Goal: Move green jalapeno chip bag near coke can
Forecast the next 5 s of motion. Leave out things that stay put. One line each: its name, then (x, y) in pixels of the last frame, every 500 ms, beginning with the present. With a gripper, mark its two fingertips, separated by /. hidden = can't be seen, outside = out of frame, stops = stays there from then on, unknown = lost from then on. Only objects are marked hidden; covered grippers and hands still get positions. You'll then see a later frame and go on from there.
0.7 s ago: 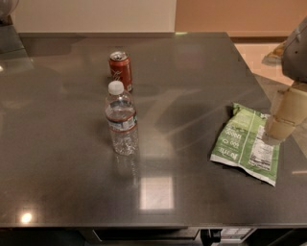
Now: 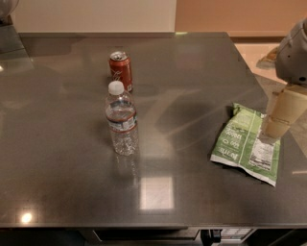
green jalapeno chip bag: (248, 143) (248, 143) (248, 143) (249, 143) (249, 143) (250, 143) (251, 142) (247, 128) (231, 111) (208, 96) (189, 90)
robot gripper: (266, 141)/(258, 66) (263, 144)/(253, 76) (260, 147)/(248, 86) (257, 149)/(244, 95) (252, 149)/(241, 102) (248, 147)/(239, 108) (245, 142)/(239, 114) (240, 129)/(238, 113) (226, 107)/(224, 93) (204, 94)/(202, 80) (186, 88)/(184, 75)

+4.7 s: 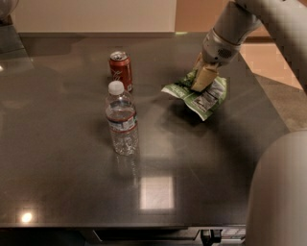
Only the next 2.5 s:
green jalapeno chip bag: (199, 93) (184, 89) (169, 86) (159, 85) (157, 89) (156, 92)
robot gripper: (196, 91)/(194, 77) (181, 87)/(179, 74) (167, 83)/(165, 70) (157, 81)/(154, 68) (154, 84)/(150, 68) (153, 86)/(148, 68)

